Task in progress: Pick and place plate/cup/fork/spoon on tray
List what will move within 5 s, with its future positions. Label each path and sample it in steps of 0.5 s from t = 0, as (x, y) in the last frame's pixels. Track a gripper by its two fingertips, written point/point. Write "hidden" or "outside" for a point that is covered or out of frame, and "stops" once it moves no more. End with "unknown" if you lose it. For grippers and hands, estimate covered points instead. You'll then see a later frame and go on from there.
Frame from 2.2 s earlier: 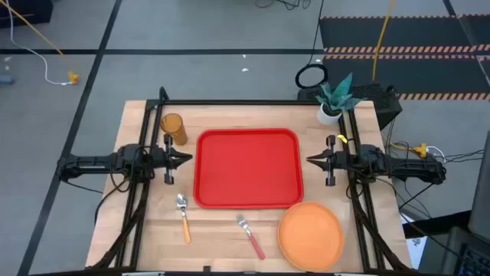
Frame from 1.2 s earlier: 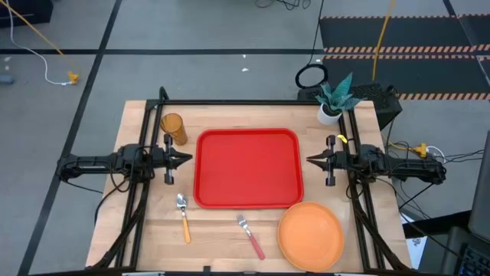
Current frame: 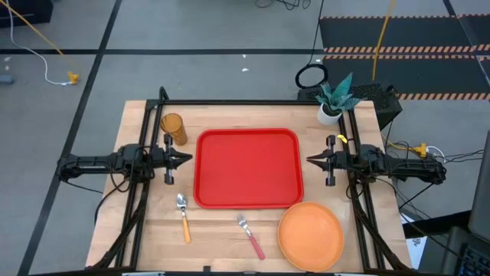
robot's left gripper: (192, 157)/(192, 158) (192, 157)/(192, 158) (192, 157)/(192, 158) (192, 156)/(192, 158) (185, 147)/(185, 148) (181, 130)/(181, 132) (178, 123)/(179, 125) (176, 123)/(177, 124) (172, 121)/(178, 128) stops

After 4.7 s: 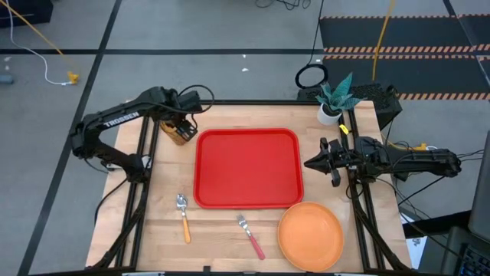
amber plastic cup: (174, 129) (174, 129) (174, 129) (174, 129) (174, 129) hidden (192, 120) hidden hidden hidden hidden
robot's left gripper: (174, 119)/(182, 127) (172, 126)/(179, 134) (173, 128)/(179, 136) (176, 133)/(176, 134) (175, 141)/(175, 141) (186, 137)/(186, 137) (189, 128)/(189, 128) (204, 137)/(204, 138) (210, 139)/(211, 140) (209, 143)/(209, 144) (209, 142)/(210, 145)

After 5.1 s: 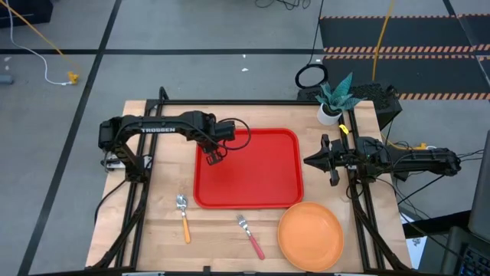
robot's left gripper: (209, 142)/(211, 145) (206, 137)/(208, 141) (199, 137)/(201, 141) (195, 150)/(196, 155) (197, 162)/(198, 168) (199, 174)/(200, 180) (200, 174)/(201, 179) (202, 166)/(203, 172) (203, 162)/(204, 167) stops
robot's right gripper: (304, 161)/(303, 161) (304, 162)/(303, 161) (302, 162)/(302, 161) (300, 178)/(299, 178) (305, 215)/(304, 214) (317, 252)/(317, 250) (321, 268)/(319, 258) outside/(320, 267) outside/(320, 269) (322, 274)/(322, 274) (325, 272)/(325, 272)

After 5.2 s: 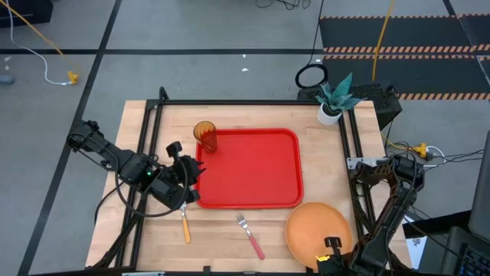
orange plate: (318, 236) (322, 237) (321, 236) (321, 235) (322, 233) (322, 232) (323, 230) (326, 228) stops
robot's left gripper: (204, 163)/(206, 168) (206, 164)/(207, 169) (222, 185)/(222, 191) stops
robot's right gripper: (326, 272)/(326, 272) (328, 271)/(328, 271) (326, 271)/(326, 271) (324, 268)/(324, 268) (325, 272)/(325, 272) (325, 266)/(325, 266) (325, 264)/(325, 264) (322, 264)/(321, 258) (322, 266)/(321, 260) (324, 261)/(324, 260) (329, 261)/(329, 261)

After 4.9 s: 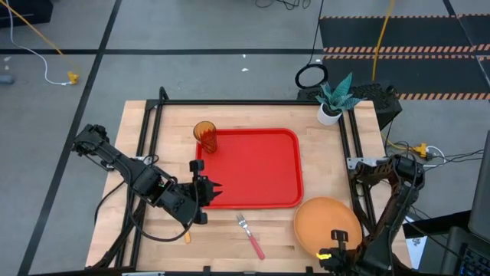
orange plate: (328, 228) (329, 231) (324, 221) (307, 202) (278, 187) (249, 177) (239, 168) (235, 169) (233, 162) (235, 165) (241, 166)
robot's left gripper: (222, 185)/(222, 191) (222, 185)/(222, 191) (222, 185)/(222, 191) (222, 185)/(222, 191) (218, 200)/(217, 206) (210, 215)/(209, 221) (208, 217)/(208, 223) (210, 215)/(209, 221) stops
robot's right gripper: (328, 262)/(328, 262) (331, 261)/(331, 261) (327, 251)/(327, 251) (311, 231)/(311, 231) (289, 218)/(289, 218) (260, 207)/(260, 207) (253, 192)/(253, 192) (249, 196)/(249, 196) (244, 188)/(244, 188) (246, 190)/(246, 190) (252, 190)/(252, 190)

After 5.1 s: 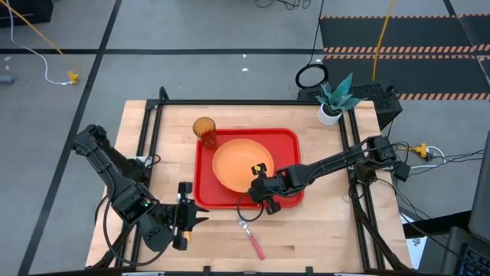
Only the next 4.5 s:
robot's left gripper: (209, 211)/(209, 217) (210, 211)/(209, 217) (210, 211)/(210, 217) (211, 209)/(210, 215) (210, 210)/(210, 216) (209, 209)/(209, 215) (212, 217)/(211, 223) (211, 223)/(210, 229) stops
robot's right gripper: (253, 190)/(253, 190) (254, 189)/(254, 189) (253, 189)/(253, 189) (250, 191)/(249, 189) (250, 191)/(249, 188) (252, 194)/(251, 190) (258, 218)/(257, 213) (267, 217)/(267, 213) (262, 223)/(262, 219) (252, 241)/(252, 237)

